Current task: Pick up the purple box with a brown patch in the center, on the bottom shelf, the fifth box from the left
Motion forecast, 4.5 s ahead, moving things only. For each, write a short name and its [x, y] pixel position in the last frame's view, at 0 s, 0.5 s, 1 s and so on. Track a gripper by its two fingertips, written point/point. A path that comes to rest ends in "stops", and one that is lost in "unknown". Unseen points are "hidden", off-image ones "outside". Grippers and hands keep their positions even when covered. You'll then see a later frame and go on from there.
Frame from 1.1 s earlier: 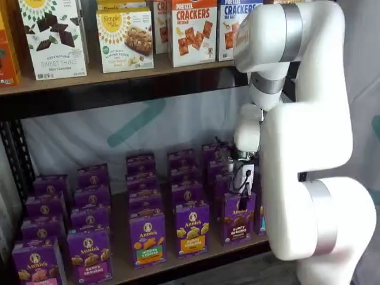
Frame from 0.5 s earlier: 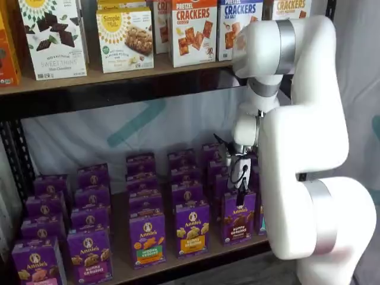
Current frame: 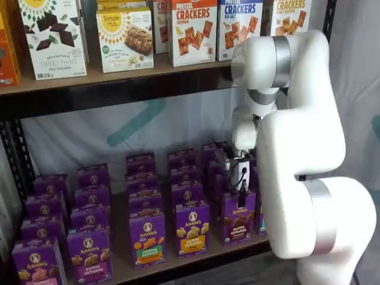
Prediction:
purple chocolate Bunny Grahams box: [238, 218] [238, 218] [238, 218] [238, 218] [239, 218] [239, 218] [239, 220] [240, 223] [243, 228] [244, 230]
robot gripper: [241, 207]/[236, 197] [242, 213]/[237, 202] [240, 215]/[236, 205] [239, 215]/[236, 207] [239, 214]/[236, 208] [239, 213]/[236, 207] [239, 213]/[236, 207] [239, 214]/[237, 208] [242, 219]/[239, 212] [243, 221]/[241, 214]

